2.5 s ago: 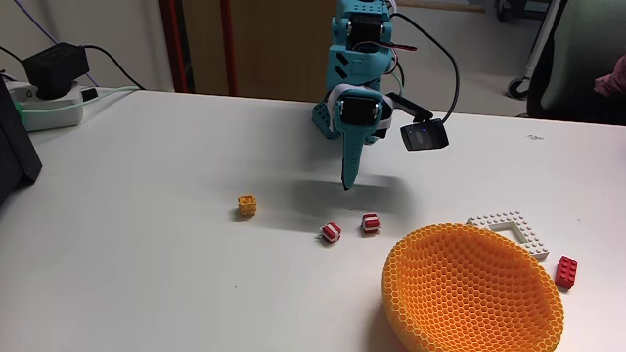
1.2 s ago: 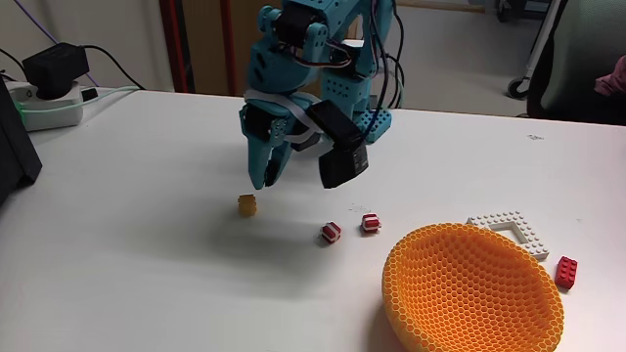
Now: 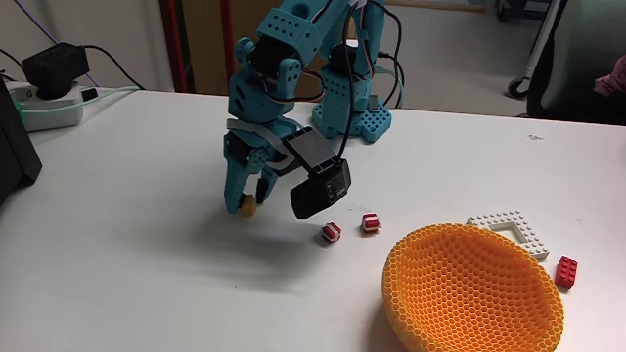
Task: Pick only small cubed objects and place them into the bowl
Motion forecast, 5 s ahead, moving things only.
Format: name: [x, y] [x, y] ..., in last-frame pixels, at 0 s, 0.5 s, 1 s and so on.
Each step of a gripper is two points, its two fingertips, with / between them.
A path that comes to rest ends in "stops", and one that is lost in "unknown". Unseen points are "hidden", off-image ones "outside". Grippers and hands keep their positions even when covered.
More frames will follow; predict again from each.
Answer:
orange toy cube: [246, 205] [251, 201] [318, 182] [411, 202] [449, 227] [456, 274] [457, 304] [463, 314] stops
teal robot gripper: [232, 213]/[260, 202] [240, 210]/[257, 200] [309, 191]/[319, 184] [418, 213]/[408, 203] [459, 242]/[442, 229] [428, 222]/[417, 213] [370, 219]/[369, 208] [330, 239]/[333, 220] [333, 243]/[336, 220] [335, 244]/[338, 220] [335, 231]/[336, 218]

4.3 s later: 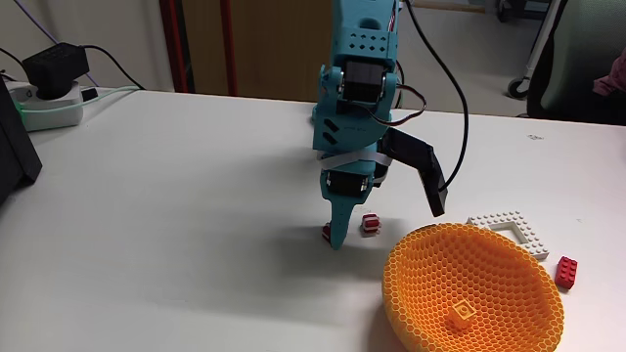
red and white striped cube: [331, 233] [325, 228] [321, 224] hidden [320, 224] [323, 203] [419, 264] [475, 317] [450, 321] stops
teal robot gripper: [335, 249]/[338, 221] [335, 236]/[337, 219] [333, 230]/[334, 217] [324, 238]/[328, 217] [318, 231]/[323, 219] [321, 208]/[326, 199] [422, 221]/[411, 213] [457, 218]/[442, 210] [387, 203]/[383, 193] [377, 226]/[371, 210] [379, 233]/[374, 216]

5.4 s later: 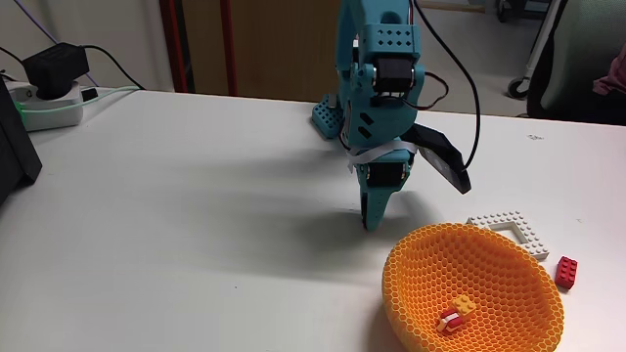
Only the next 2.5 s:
red and white striped cube: [370, 222] [404, 257] [439, 292] [473, 328] [468, 326] [468, 327]
teal robot gripper: [371, 231]/[368, 218] [409, 234]/[398, 222] [448, 238]/[428, 227] [486, 242]/[459, 231] [381, 194]/[375, 192] [361, 186]/[359, 186]

